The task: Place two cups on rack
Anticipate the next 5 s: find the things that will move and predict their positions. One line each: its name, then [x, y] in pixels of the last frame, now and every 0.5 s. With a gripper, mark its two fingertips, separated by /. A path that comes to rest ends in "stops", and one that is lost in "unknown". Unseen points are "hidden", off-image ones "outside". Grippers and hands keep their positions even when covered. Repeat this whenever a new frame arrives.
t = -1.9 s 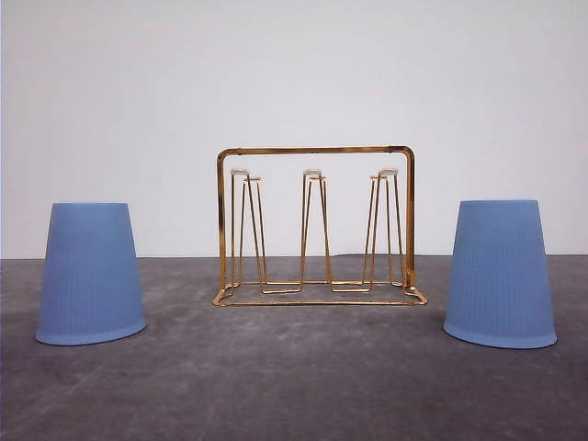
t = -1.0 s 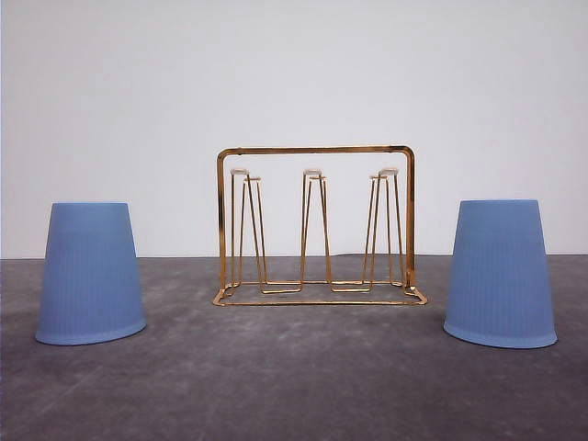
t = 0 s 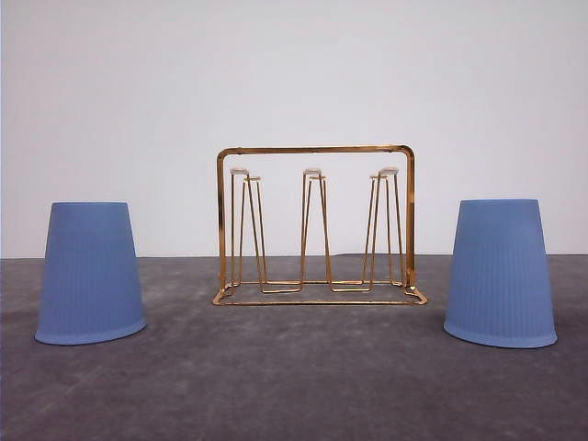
blue ribbed cup: [91, 274] [91, 274] [91, 274] [91, 274] [142, 225] [207, 163] [237, 194] [237, 216] stops
blue ribbed cup: [500, 274] [500, 274] [500, 274] [500, 274] [500, 274] [500, 274] [500, 274] [500, 274] [500, 274] [484, 218] [463, 143]
robot's left gripper: outside outside/[41, 91] [80, 168]/[134, 145] [90, 267]/[131, 259] [175, 145]/[206, 133] [210, 54]/[238, 41] [240, 203]/[269, 196] [232, 208]/[274, 199] [205, 75]/[245, 59] [84, 89]/[128, 75] [8, 166]/[62, 152]
robot's right gripper: outside [570, 100]/outside [566, 99]/outside [566, 99]/outside [567, 100]/outside [568, 102]/outside [570, 104]/outside [563, 103]/outside [464, 146]/[520, 171] [445, 244]/[504, 260] [453, 235]/[488, 245]

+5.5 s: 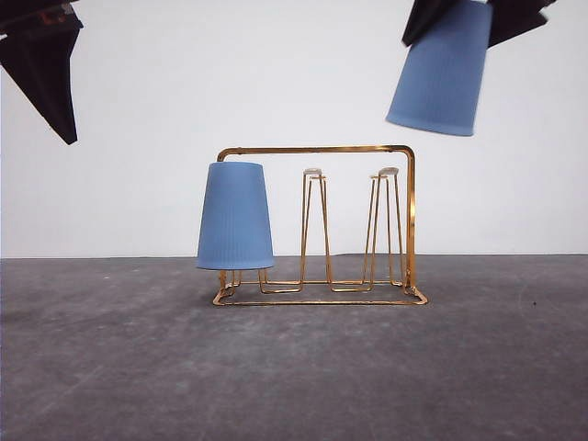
blue ribbed cup: [442, 67] [403, 167] [398, 203] [396, 217] stops
robot's left gripper: [16, 165]/[69, 151] [19, 163]/[72, 150] [25, 160]/[77, 146] [3, 153]/[55, 141] outside/[40, 143] [11, 149]/[13, 148] [10, 149]/[12, 148] outside outside outside outside
robot's right gripper: [405, 44]/[434, 58] [368, 136]/[396, 144] [352, 190]/[396, 201] [418, 90]/[470, 101] [528, 124]/outside [559, 120]/[559, 121] [559, 121]/[560, 121] [559, 121]/[560, 121] [560, 121]/[561, 121] [559, 120]/[560, 120] [561, 113]/[562, 113]

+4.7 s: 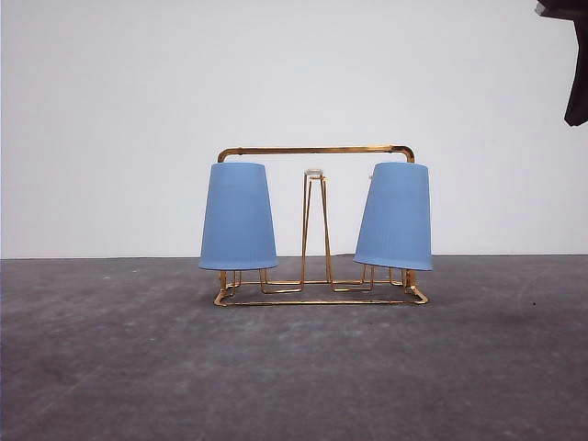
robot's right gripper: [559, 120]/[560, 120] [565, 83]/[566, 83] outside outside outside stops

